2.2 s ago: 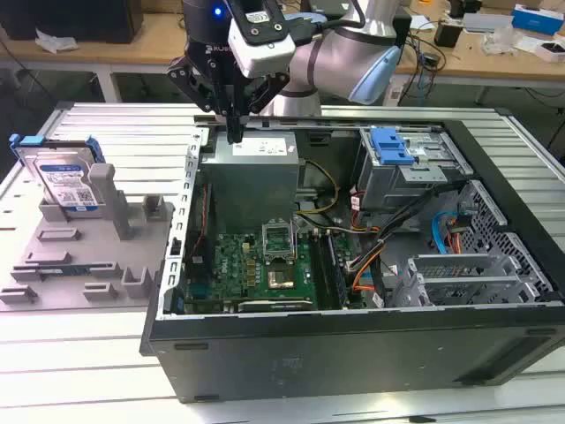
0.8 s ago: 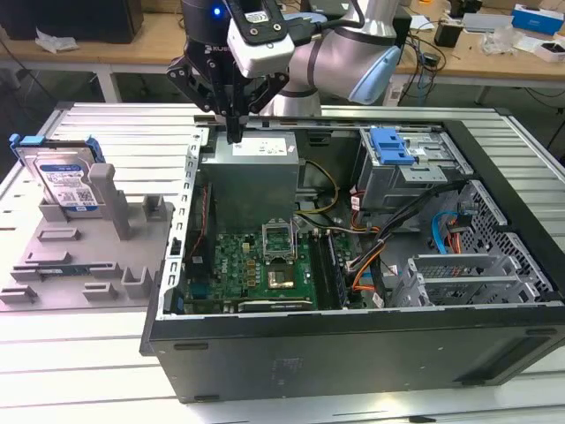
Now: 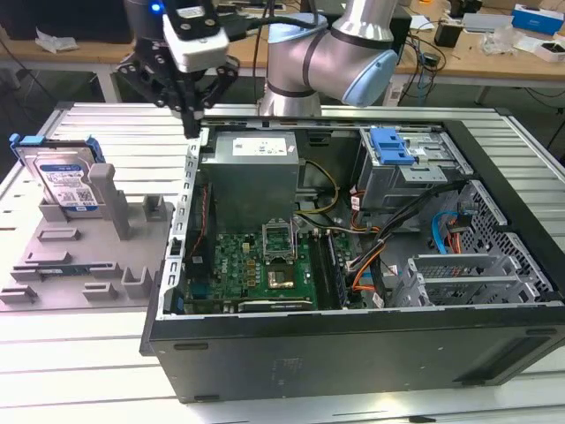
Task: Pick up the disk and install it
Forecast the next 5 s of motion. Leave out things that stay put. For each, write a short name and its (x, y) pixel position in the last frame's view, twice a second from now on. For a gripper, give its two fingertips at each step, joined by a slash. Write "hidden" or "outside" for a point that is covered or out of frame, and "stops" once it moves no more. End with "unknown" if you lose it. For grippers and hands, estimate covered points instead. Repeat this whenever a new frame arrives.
gripper: (193, 133)/(192, 133) (166, 131)/(165, 131) (147, 128)/(147, 128) (123, 126)/(122, 125) (102, 122)/(102, 122) (88, 120)/(87, 120) (74, 118)/(74, 118) stops

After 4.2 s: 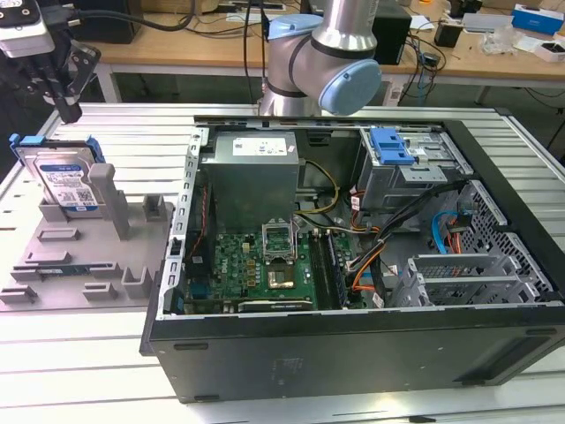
gripper: (73, 118)/(72, 118) (72, 118)/(72, 118) (72, 119)/(71, 119) (71, 121)/(71, 121) (71, 121)/(70, 121) (70, 121)/(69, 121) (79, 115)/(56, 125) (80, 114)/(54, 126) (78, 113)/(54, 127) (77, 114)/(57, 129) (77, 114)/(60, 130)

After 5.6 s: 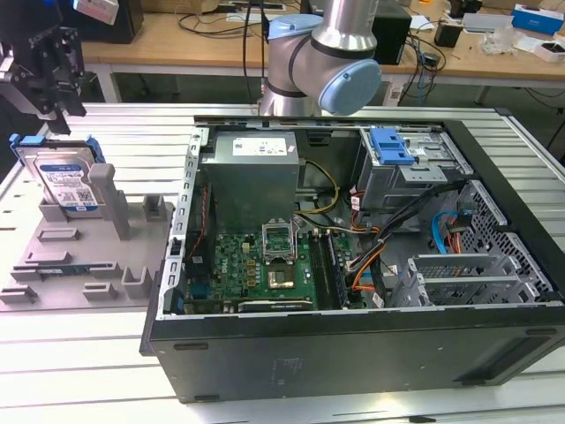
gripper: (77, 115)/(63, 131) (77, 115)/(64, 131) (77, 115)/(64, 130) (77, 113)/(64, 128) (71, 110)/(58, 125) (61, 112)/(49, 126) (53, 114)/(40, 128) (48, 117)/(36, 132) (45, 119)/(33, 134) (41, 124)/(29, 139) (40, 126)/(29, 141)

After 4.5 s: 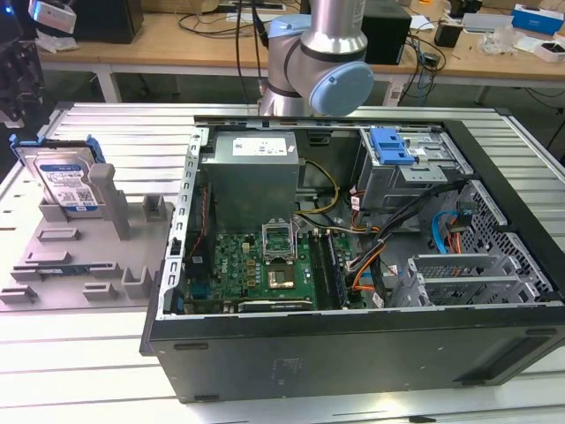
gripper: (41, 124)/(29, 139) (40, 126)/(29, 141) (41, 129)/(30, 144) (43, 133)/(32, 148) (44, 135)/(34, 150) (45, 138)/(35, 153) (46, 140)/(36, 156) (47, 143)/(37, 158) (48, 145)/(38, 160) stops

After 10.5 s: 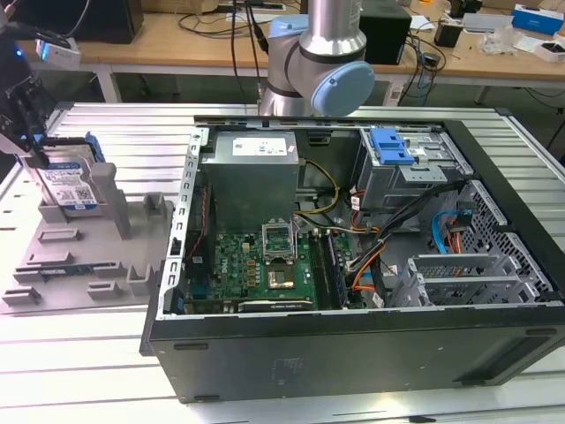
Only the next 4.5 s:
hard disk in blue caddy: (62, 174) (56, 160) (50, 146) (44, 131) (35, 109) (26, 87) (23, 79) (20, 71) (17, 62) (14, 54)
gripper: (47, 153)/(40, 165) (42, 143)/(35, 154) (32, 124)/(24, 136) (21, 104)/(13, 116) (8, 82)/outside outside outside outside stops

